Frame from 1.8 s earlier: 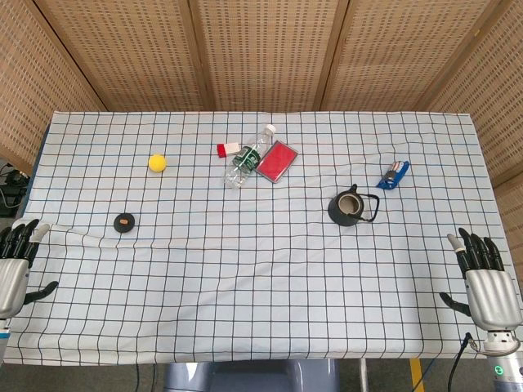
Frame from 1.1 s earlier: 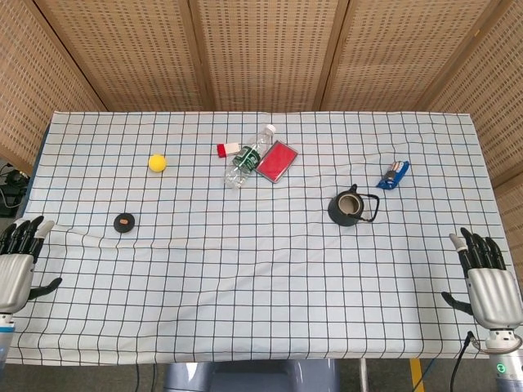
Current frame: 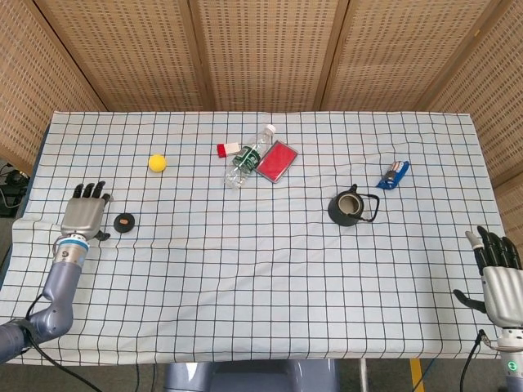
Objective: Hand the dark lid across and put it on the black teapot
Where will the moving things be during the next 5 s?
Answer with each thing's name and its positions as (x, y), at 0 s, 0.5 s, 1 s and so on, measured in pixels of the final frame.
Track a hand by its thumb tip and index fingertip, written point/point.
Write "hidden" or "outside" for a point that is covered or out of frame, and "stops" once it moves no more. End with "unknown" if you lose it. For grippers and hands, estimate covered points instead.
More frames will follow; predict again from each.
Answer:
dark round teapot lid: (124, 222) (124, 222) (124, 222) (133, 219) (169, 213) (219, 209) (241, 215) (243, 224) stops
left robot hand: (110, 235)/(112, 198) (118, 235)/(122, 202) (123, 232)/(126, 206) (131, 227)/(135, 207) (167, 222)/(173, 201) (217, 217)/(225, 196) (239, 222)/(248, 199) (238, 224)/(247, 190) (154, 234)/(158, 183) (92, 253)/(80, 197) (79, 258)/(63, 200)
right robot hand: (454, 291)/(467, 232) (453, 291)/(466, 232) (452, 292)/(465, 232) (453, 291)/(466, 232) (456, 289)/(471, 230) (460, 287)/(477, 228) (460, 288)/(477, 228) (460, 289)/(476, 229) (451, 288)/(464, 229) (410, 280)/(415, 222) (328, 266)/(323, 221)

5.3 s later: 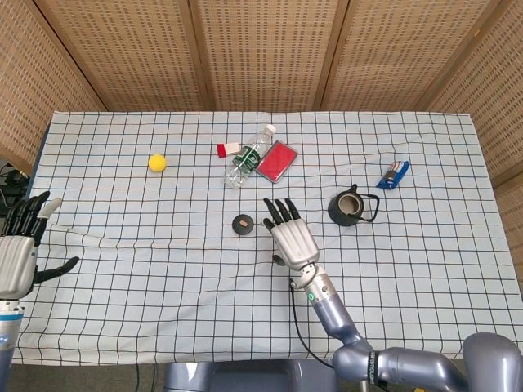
dark round teapot lid: (243, 224) (243, 224) (243, 224) (243, 224) (244, 225) (250, 218) (300, 196) (331, 194) (348, 199) stops
left robot hand: (78, 258)/(60, 199) (80, 257)/(64, 198) (83, 256)/(68, 197) (83, 256)/(67, 196) (83, 256)/(69, 197) (83, 257)/(68, 198) (84, 259)/(70, 199) (86, 259)/(72, 201) stops
right robot hand: (274, 257)/(262, 222) (263, 241)/(254, 212) (252, 238)/(243, 212) (244, 234)/(236, 213) (244, 232)/(236, 215) (250, 225)/(242, 208) (299, 205)/(295, 184) (330, 202)/(327, 180) (346, 207)/(345, 185) (346, 207)/(344, 185) (346, 210)/(345, 179)

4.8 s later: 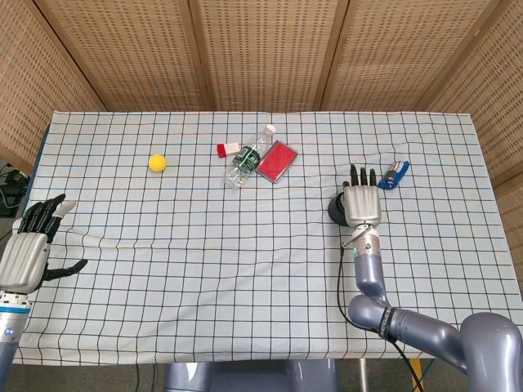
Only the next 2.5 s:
right robot hand: (346, 209)/(346, 183) (346, 212)/(343, 173) (340, 212)/(337, 171) (348, 222)/(344, 197) (347, 224)/(343, 200) (346, 225)/(342, 201)

